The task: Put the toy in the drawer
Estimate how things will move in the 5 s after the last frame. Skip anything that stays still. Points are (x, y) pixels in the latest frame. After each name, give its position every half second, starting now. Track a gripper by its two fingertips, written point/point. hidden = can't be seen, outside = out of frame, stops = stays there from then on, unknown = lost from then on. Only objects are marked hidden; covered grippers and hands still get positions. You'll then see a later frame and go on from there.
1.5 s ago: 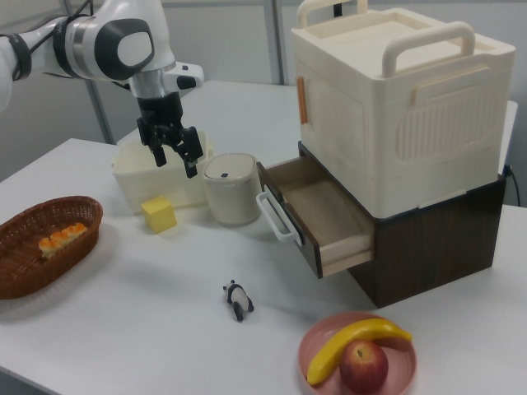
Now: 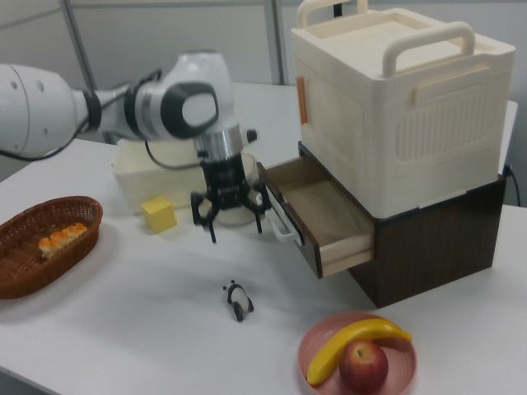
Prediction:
gripper: (259, 232)/(217, 242) (262, 243)/(225, 261) (265, 238)/(226, 258) (258, 255)/(220, 274) (253, 270)/(215, 288) (251, 287)/(215, 303) (247, 302)/(221, 313) (235, 238)/(221, 244) (229, 208)/(208, 216) (240, 254)/(208, 267) (248, 280)/(221, 293)

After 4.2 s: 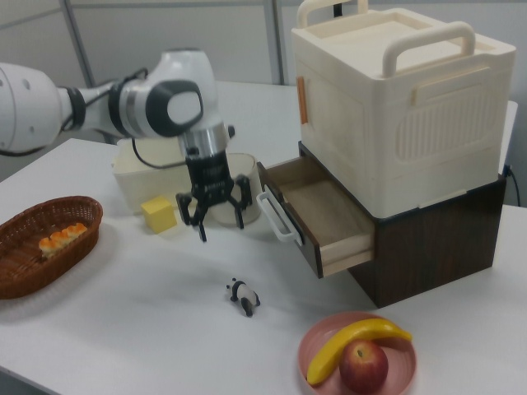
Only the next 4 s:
panda toy: (244, 295) (243, 296) (242, 296) (241, 254) (240, 198) (273, 186) (311, 195) (317, 204) (323, 212)
gripper: (240, 228)/(206, 240) (242, 267)/(213, 280) (248, 290)/(230, 298) (238, 258)/(222, 266) (229, 179)/(213, 188) (296, 178)/(280, 189) (323, 186)/(305, 197) (310, 172)/(276, 186) (247, 163)/(205, 164)

